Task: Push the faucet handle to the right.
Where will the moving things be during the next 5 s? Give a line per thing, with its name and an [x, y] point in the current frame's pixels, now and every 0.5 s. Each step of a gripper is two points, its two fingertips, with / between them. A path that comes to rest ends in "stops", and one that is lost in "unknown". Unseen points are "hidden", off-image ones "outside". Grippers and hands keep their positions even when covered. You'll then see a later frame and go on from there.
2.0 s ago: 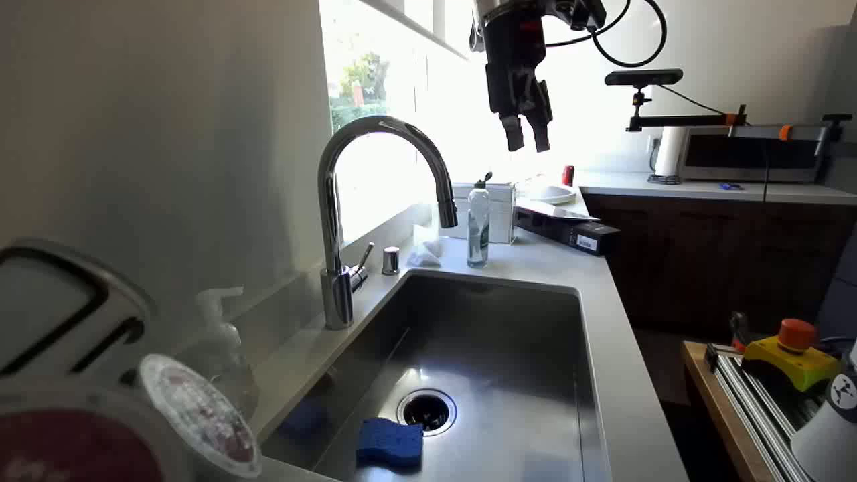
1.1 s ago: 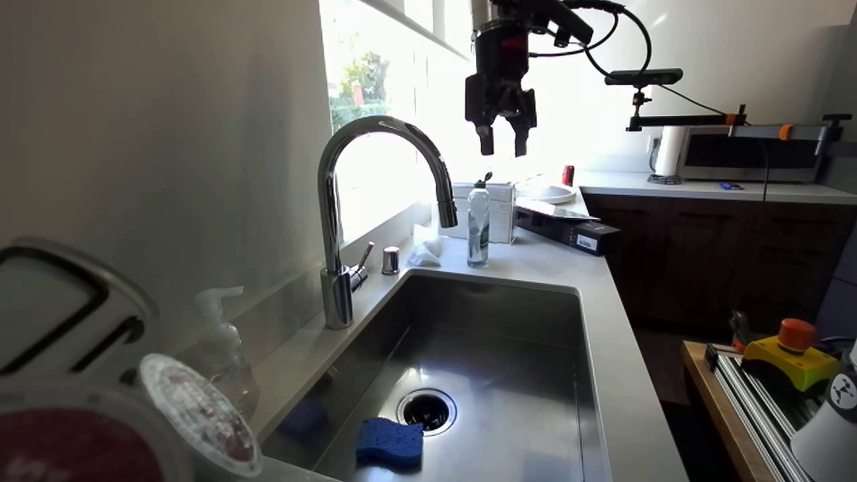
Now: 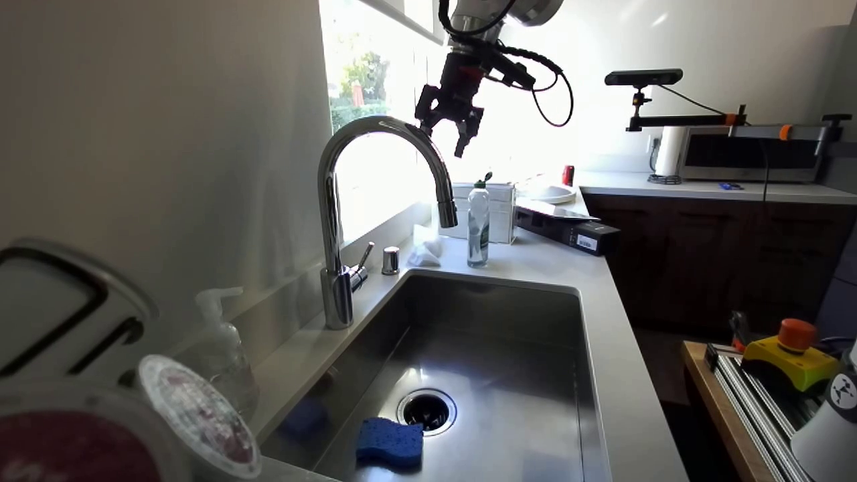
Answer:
gripper: [457, 158]/[426, 151] [453, 158]/[425, 155] [421, 181]/[398, 183] [405, 195]/[388, 198] [401, 200]/[384, 205] [397, 203]/[381, 208] [390, 210]/[377, 215] [386, 222]/[375, 228] [381, 233]/[374, 238] [381, 238]/[374, 244] [376, 244]/[375, 245]

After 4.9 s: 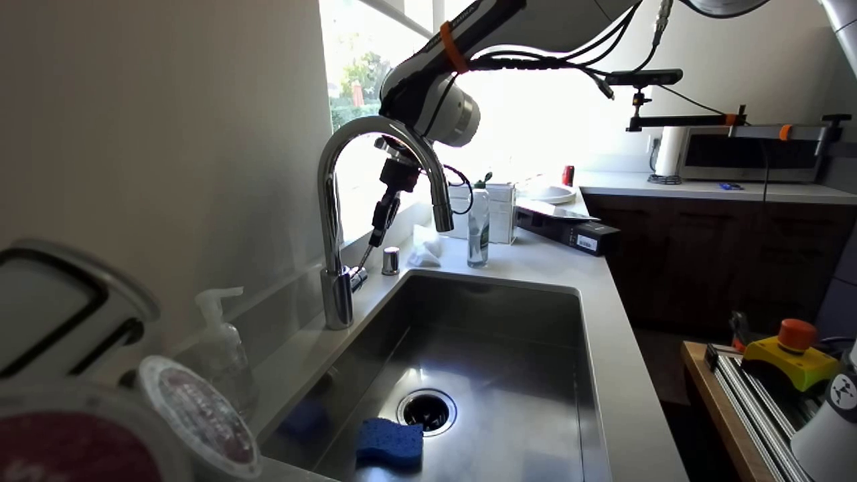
gripper: [377, 244]/[375, 246] [376, 244]/[376, 245] [377, 241]/[373, 244] [375, 242]/[370, 246] [372, 245]/[371, 246] [372, 245]/[371, 246] [372, 245]/[371, 246] [369, 243]/[367, 244] [360, 241]/[357, 242] stops

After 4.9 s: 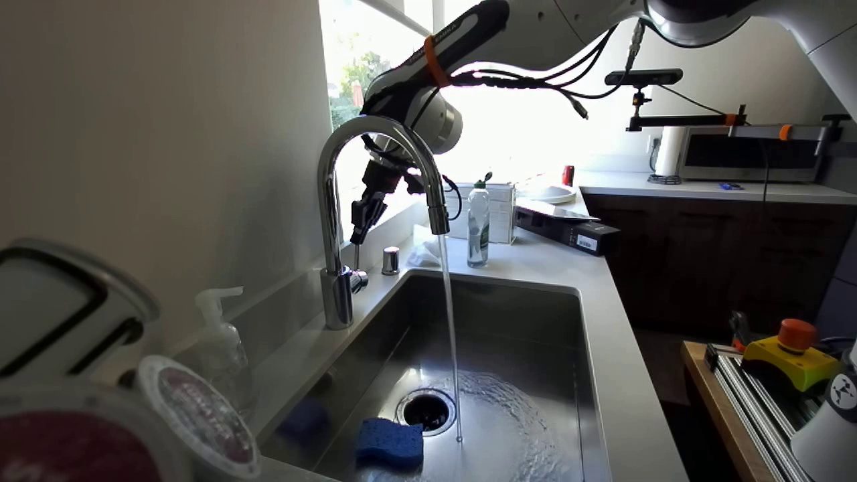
gripper: [358, 243]/[356, 243] [359, 243]/[356, 244] [359, 243]/[356, 244] [359, 243]/[357, 244] [360, 243]/[357, 244] [367, 242]/[366, 243] [380, 243]/[379, 244] [372, 234]/[363, 238] [369, 239]/[358, 244] [364, 246]/[361, 247] [364, 246]/[362, 247]

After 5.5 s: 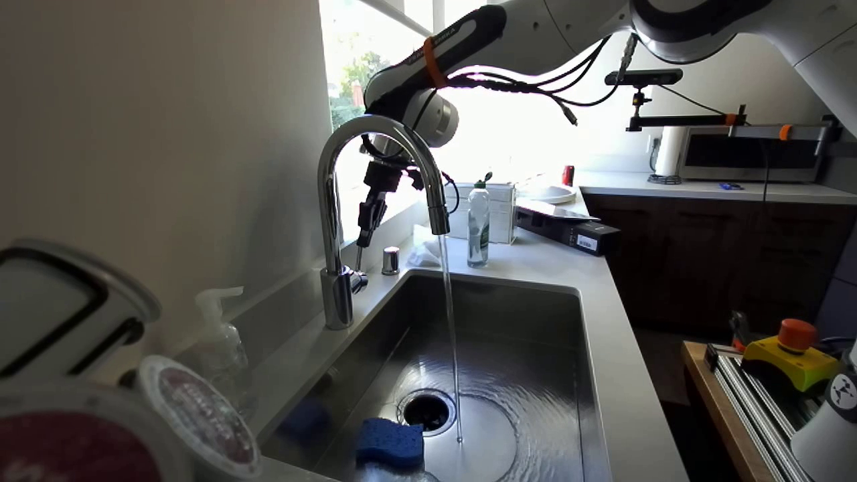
gripper: [365, 246]/[363, 246] [373, 247]/[372, 248] [381, 253]/[381, 253] [386, 257]/[386, 258] [386, 257]/[386, 258] [391, 254]/[390, 258] [394, 234]/[390, 241] [401, 215]/[397, 222] [414, 200]/[410, 206] [433, 190]/[429, 195] [446, 186]/[444, 191]

